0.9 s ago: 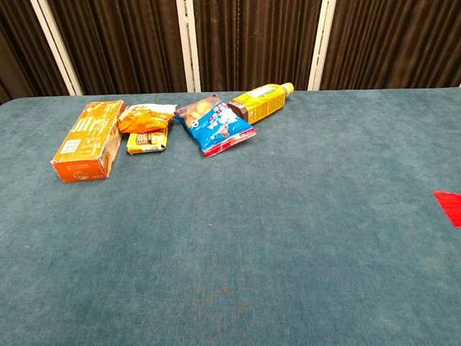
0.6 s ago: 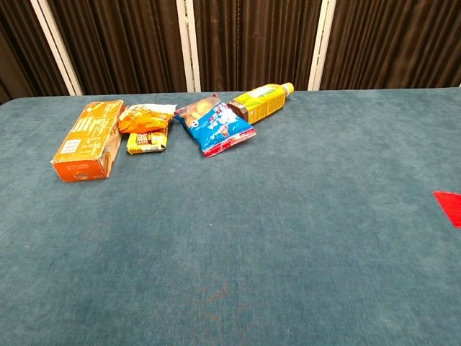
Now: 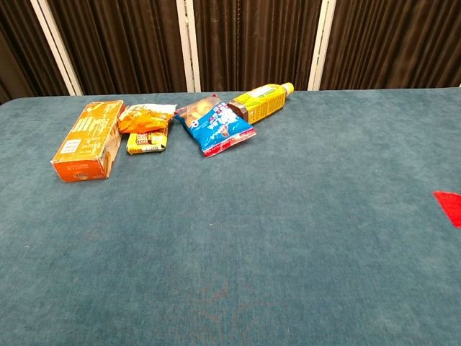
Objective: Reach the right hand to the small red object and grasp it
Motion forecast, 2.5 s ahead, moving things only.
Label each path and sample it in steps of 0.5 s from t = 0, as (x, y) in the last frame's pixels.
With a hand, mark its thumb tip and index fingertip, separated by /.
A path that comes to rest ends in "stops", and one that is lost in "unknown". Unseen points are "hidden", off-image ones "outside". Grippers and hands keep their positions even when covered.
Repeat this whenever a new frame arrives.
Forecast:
right hand: outside outside outside (460, 200)/(448, 166) (460, 204)/(443, 167) (459, 181)/(440, 144)

